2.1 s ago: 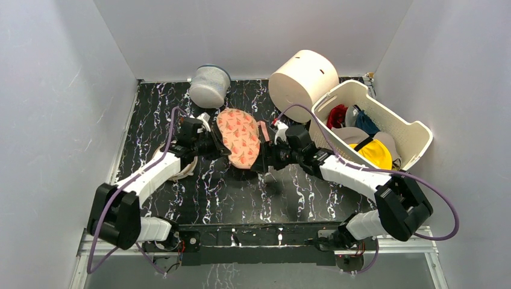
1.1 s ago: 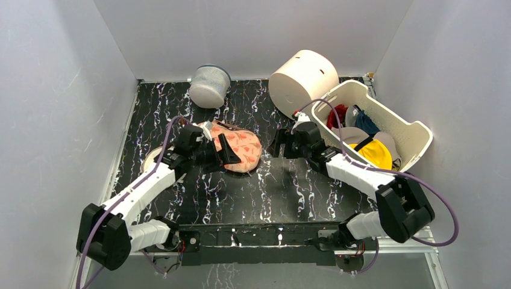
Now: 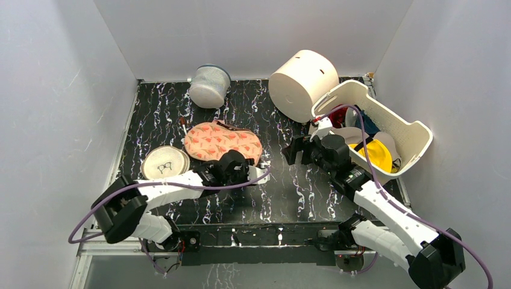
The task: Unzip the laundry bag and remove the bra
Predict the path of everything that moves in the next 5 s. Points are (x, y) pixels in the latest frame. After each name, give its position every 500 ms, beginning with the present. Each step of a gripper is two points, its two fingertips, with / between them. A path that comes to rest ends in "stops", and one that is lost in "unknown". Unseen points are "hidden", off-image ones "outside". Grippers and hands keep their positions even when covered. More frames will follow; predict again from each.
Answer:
robot's left gripper: (246, 166)/(247, 175) (245, 166)/(245, 166) (245, 160)/(245, 160) (248, 155)/(248, 155) (249, 153)/(249, 153) (251, 154)/(251, 154) (251, 154)/(251, 154) (251, 154)/(251, 154) (251, 155)/(251, 155) (254, 157)/(254, 157) (253, 155)/(258, 164)
robot's right gripper: (283, 149)/(302, 145) (284, 150)/(304, 145) (284, 153)/(303, 149) (272, 163)/(285, 158) (259, 166)/(265, 164) (252, 159)/(256, 157) (252, 158)/(255, 157) (252, 157)/(254, 156) (254, 156)/(254, 156) (261, 156)/(261, 156) (260, 158)/(260, 158)

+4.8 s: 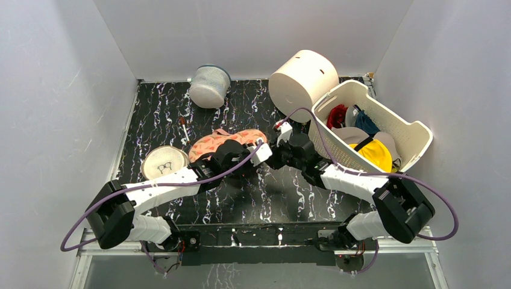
peach patterned laundry bag: (228, 147) (228, 147) (228, 148) (229, 148) (229, 148) (231, 148) (238, 150) (238, 153) (239, 150) (241, 148) (250, 146)
robot's left gripper: (254, 156)/(256, 161) (254, 157)/(256, 160) (256, 159)/(256, 159) (254, 156)/(254, 156) (254, 155)/(254, 155) (255, 157)/(255, 157) (258, 164)/(259, 168) (262, 158)/(269, 178) (260, 162)/(263, 168) (261, 162)/(261, 162) (258, 160)/(262, 171)
robot's right gripper: (261, 157)/(261, 157) (259, 158)/(259, 158) (259, 158)/(260, 157) (256, 154)/(259, 153) (257, 152)/(257, 152) (267, 150)/(267, 150) (278, 153)/(278, 153) (271, 168)/(271, 168) (269, 168)/(269, 168) (276, 160)/(276, 160) (279, 159)/(279, 159)

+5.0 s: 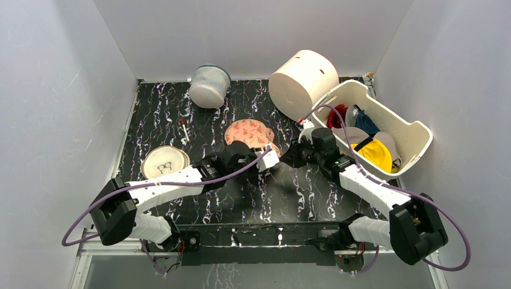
peach patterned laundry bag: (250, 146) (253, 148) (253, 149) (257, 149) (260, 152) (261, 154) (265, 153) (268, 150) (266, 149) (252, 160) (251, 160)
robot's left gripper: (259, 161)/(261, 166) (263, 161)/(268, 181) (260, 161)/(263, 167) (258, 159)/(259, 159) (257, 157)/(260, 165) (260, 159)/(266, 176) (260, 164)/(261, 165) (257, 160)/(257, 161) (254, 154)/(261, 172) (256, 157)/(262, 170) (257, 161)/(257, 161)
robot's right gripper: (280, 158)/(280, 158) (273, 161)/(273, 161) (269, 163)/(269, 163) (274, 159)/(274, 159) (280, 157)/(280, 157) (269, 160)/(269, 160) (269, 162)/(269, 162) (282, 157)/(282, 157) (274, 161)/(274, 161) (265, 165)/(265, 165) (266, 164)/(266, 164)

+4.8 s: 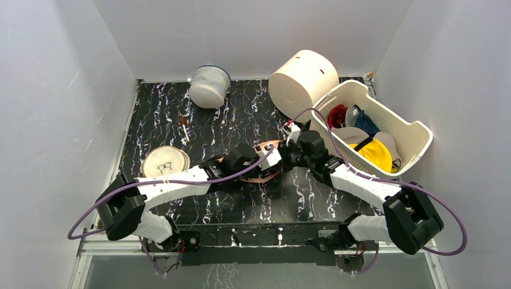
peach patterned laundry bag: (252, 161) (250, 159) (247, 158) (243, 161) (241, 159) (242, 157) (240, 157) (235, 158) (233, 156) (232, 154) (229, 155)
robot's left gripper: (256, 159)/(259, 165) (256, 159)/(256, 159) (250, 157)/(250, 157) (256, 155)/(264, 172) (258, 163)/(258, 164) (257, 160)/(257, 161) (256, 161)/(261, 174) (261, 166)/(266, 181) (261, 168)/(261, 169) (253, 163)/(253, 163) (246, 156)/(246, 156)
robot's right gripper: (265, 164)/(265, 164) (269, 162)/(269, 162) (282, 157)/(282, 157) (268, 161)/(268, 161) (267, 162)/(267, 162) (279, 155)/(279, 155) (276, 167)/(276, 167) (270, 173)/(270, 173) (268, 171)/(268, 171) (275, 164)/(275, 164) (274, 162)/(274, 162)

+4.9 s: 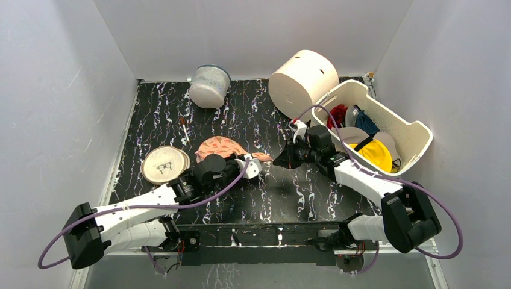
peach patterned laundry bag: (229, 155) (228, 156) (227, 158) (226, 158) (227, 157) (231, 158) (241, 161) (252, 159) (252, 158) (254, 159) (259, 164)
robot's left gripper: (246, 156)/(246, 156) (245, 154)/(245, 154) (244, 155)/(244, 155) (245, 155)/(245, 155) (250, 157)/(250, 157) (257, 158)/(258, 159) (279, 150)/(283, 153) (264, 145)/(275, 161) (238, 162)/(247, 182) (243, 174)/(255, 186) (253, 171)/(265, 179)
robot's right gripper: (274, 162)/(274, 162) (272, 161)/(272, 161) (269, 161)/(269, 161) (266, 157)/(266, 157) (268, 156)/(271, 155) (285, 142)/(301, 139) (297, 135)/(315, 130) (299, 141)/(319, 135) stops

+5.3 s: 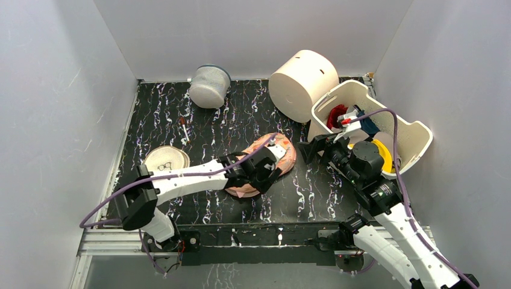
peach patterned laundry bag: (259, 164) (259, 164) (259, 164) (255, 162) (244, 156) (237, 159) (233, 161) stops
robot's left gripper: (256, 174)/(267, 184) (254, 180)/(260, 186) (257, 181)/(258, 182) (260, 171)/(260, 171) (234, 143)/(234, 143) (206, 150)/(206, 150) (194, 154)/(195, 154) (189, 126)/(209, 122) (186, 98)/(209, 100) (165, 109)/(190, 106) (162, 112)/(187, 108)
robot's right gripper: (298, 143)/(319, 136) (299, 144)/(319, 138) (298, 145)/(319, 138) (297, 145)/(317, 139) (292, 148)/(311, 142) (278, 159)/(295, 155) (266, 166)/(281, 161) (263, 164)/(279, 159) (244, 174)/(259, 167) (230, 189)/(240, 180) (224, 198)/(232, 189)

